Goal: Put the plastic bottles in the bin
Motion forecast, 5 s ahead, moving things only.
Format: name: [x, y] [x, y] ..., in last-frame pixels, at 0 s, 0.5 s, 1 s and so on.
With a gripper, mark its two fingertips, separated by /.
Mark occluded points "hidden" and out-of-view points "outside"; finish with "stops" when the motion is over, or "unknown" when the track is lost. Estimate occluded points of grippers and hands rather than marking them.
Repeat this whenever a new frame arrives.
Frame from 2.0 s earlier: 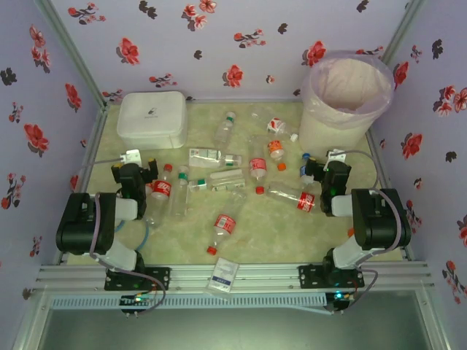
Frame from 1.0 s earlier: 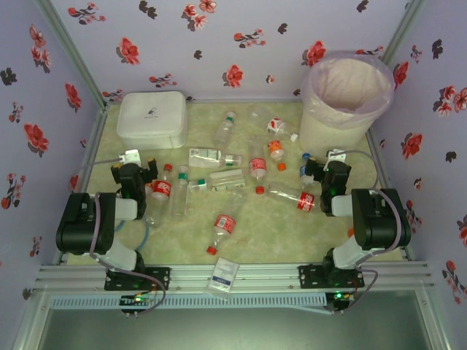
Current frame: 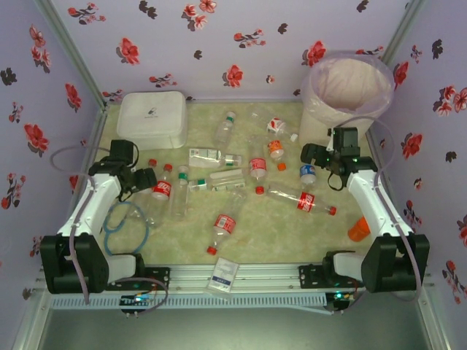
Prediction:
clear bottle with orange-red label and red cap: [142, 190] [142, 189] [145, 184] [172, 163] [215, 146] [237, 136] [266, 104] [293, 94] [318, 96] [339, 99] [339, 102]
cola bottle with red label and cap: [159, 196] [165, 195] [168, 194] [168, 194] [167, 194] [168, 194] [168, 194] [169, 194] stops
square clear bottle with green neck band: [181, 193] [185, 193] [190, 193] stops
robot's left gripper: [127, 189]/[150, 181] [132, 198]/[151, 191] [142, 200]/[156, 195] [161, 167]/[171, 165] [213, 162]/[221, 164] [220, 162]/[227, 165] [209, 152]/[230, 161] [163, 171]/[188, 167] [159, 196]/[183, 191] [161, 209]/[183, 203] [166, 211]/[181, 207]
robot's right gripper: [307, 153]/[333, 160] [303, 155]/[327, 161] [298, 142]/[322, 148] [275, 127]/[292, 132] [232, 124]/[246, 128] [230, 120]/[236, 123] [246, 97]/[251, 98] [342, 35]/[351, 37] [349, 56]/[358, 57] [342, 87]/[352, 88] [335, 86]/[362, 91]

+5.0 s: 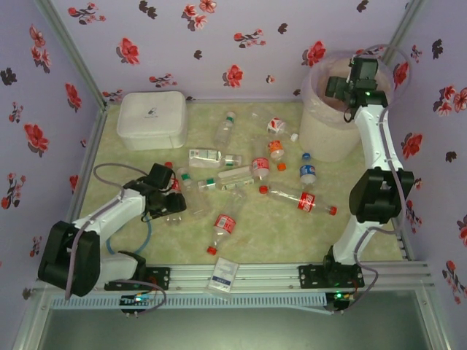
cola bottle with red label and cap: [172, 194] [167, 182] [200, 141] [228, 135] [242, 133] [254, 130] [287, 115] [353, 85] [341, 100] [339, 104] [336, 103]
robot's left gripper: [166, 211]/[181, 207] [163, 200]/[174, 197] [188, 158]/[197, 158] [223, 158]/[231, 162] [228, 161]/[236, 166] [231, 165]/[238, 169] [204, 157]/[228, 165] [180, 183]/[203, 185] [179, 196]/[201, 199] [180, 202]/[201, 206] [175, 202]/[201, 207]
robot's right gripper: [335, 86]/[362, 91] [337, 71]/[368, 78] [289, 98]/[307, 100] [245, 117]/[261, 123] [246, 112]/[254, 116] [247, 113]/[251, 115] [303, 65]/[312, 65] [365, 38]/[376, 39] [348, 73]/[357, 73] [336, 84]/[358, 88] [338, 77]/[369, 83]

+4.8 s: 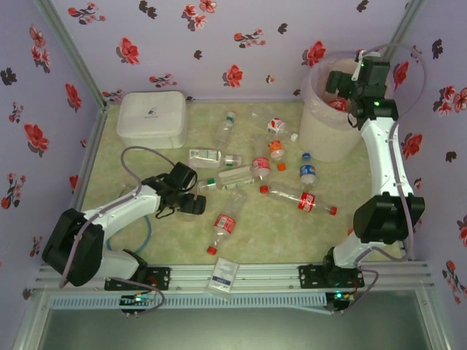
square clear bottle with green neck band: [189, 195] [190, 189] [190, 183] [192, 169] [212, 158] [234, 162] [241, 165] [272, 134] [299, 113] [316, 105] [333, 96]
robot's left gripper: [174, 201]/[199, 206] [175, 206]/[199, 209] [179, 201]/[193, 204] [180, 186]/[194, 188] [200, 172]/[213, 176] [224, 178]/[236, 186] [228, 178]/[239, 186] [222, 172]/[243, 188] [213, 174]/[237, 188] [205, 184]/[229, 196] [205, 200]/[228, 213]
robot's right gripper: [336, 78]/[365, 83] [336, 82]/[367, 89] [316, 114]/[340, 120] [301, 131]/[319, 136] [264, 137]/[282, 142] [243, 137]/[258, 142] [249, 137]/[254, 139] [279, 110]/[286, 112] [348, 61]/[362, 61] [349, 61]/[361, 60] [334, 80]/[344, 79]

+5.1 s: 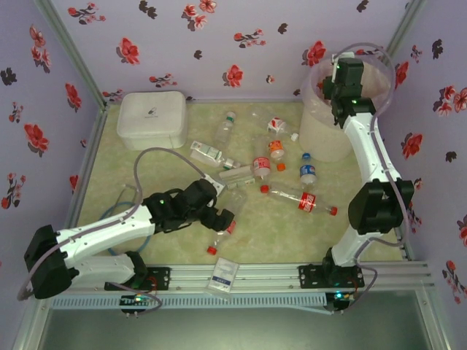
square clear bottle with green neck band: [336, 95] [339, 99] [344, 102] [346, 103] [347, 103] [347, 103] [347, 103] hidden hidden [347, 103] hidden
clear bottle with red label and red cap: [227, 220] [227, 220] [227, 220] [227, 220] [230, 215] [241, 202] [255, 182] [274, 150] [300, 117] [350, 85] [338, 90]
robot's left gripper: [206, 201]/[229, 215] [209, 209]/[232, 224] [207, 218]/[230, 232] [210, 227]/[230, 241] [220, 229]/[228, 234] [237, 207]/[243, 213] [238, 202]/[244, 208] [234, 191]/[249, 205] [224, 190]/[244, 206] [220, 193]/[241, 208] [214, 195]/[236, 208]
robot's right gripper: [334, 81]/[345, 81] [330, 91]/[352, 94] [337, 76]/[368, 81] [322, 87]/[347, 95] [294, 125]/[309, 131] [262, 155]/[273, 163] [254, 160]/[263, 165] [256, 151]/[264, 154] [324, 77]/[340, 78] [358, 47]/[377, 49] [336, 72]/[352, 72]

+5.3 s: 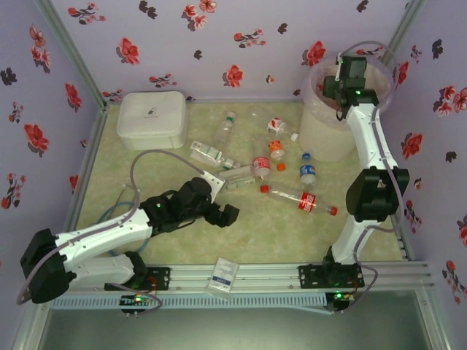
square bottle with pale label and green neck band: [228, 179] [228, 179] [228, 179] [228, 178] [228, 177] [228, 175] [232, 162] [233, 161] [263, 127] [307, 92] [331, 86]
robot's left gripper: [214, 196]/[236, 209] [214, 196]/[237, 209] [215, 186]/[237, 201] [215, 172]/[234, 188] [214, 178]/[228, 193] [216, 183]/[224, 191] [220, 171]/[230, 178] [223, 174]/[233, 180] [214, 169]/[236, 182] [203, 176]/[226, 188] [198, 182]/[221, 193]
robot's right gripper: [331, 84]/[345, 85] [329, 83]/[350, 85] [332, 78]/[361, 81] [335, 89]/[367, 95] [319, 123]/[346, 127] [306, 146]/[326, 153] [266, 147]/[282, 152] [243, 151]/[252, 154] [261, 125]/[269, 127] [362, 52]/[380, 53] [344, 62]/[358, 61]

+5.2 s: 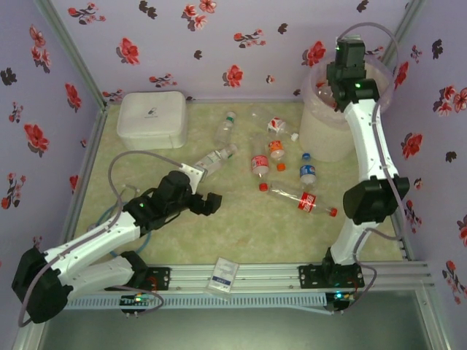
clear bottle with red label and red cap: [328, 94] [335, 87] stops
clear bottle with white label: [215, 160] [215, 160] [215, 160] [215, 160] [215, 160] [215, 160] [215, 160] [215, 160] [225, 162] [242, 165] [252, 166]
white bin with plastic liner: [343, 106] [348, 98] stops
robot's left gripper: [196, 185]/[219, 195] [194, 186]/[217, 196] [194, 186]/[218, 196] [194, 186]/[218, 196] [195, 185]/[219, 195] [189, 174]/[214, 183] [194, 158]/[215, 172] [200, 165]/[209, 172] [205, 160]/[213, 166] [237, 177]/[245, 182] [239, 175]/[246, 180]
robot's right gripper: [342, 69]/[355, 68] [348, 62]/[360, 63] [349, 57]/[361, 60] [340, 59]/[352, 61] [334, 74]/[360, 78] [342, 66]/[373, 73] [330, 105]/[360, 111] [314, 137]/[339, 142] [294, 139]/[306, 149] [266, 137]/[278, 145] [265, 141]/[274, 147]

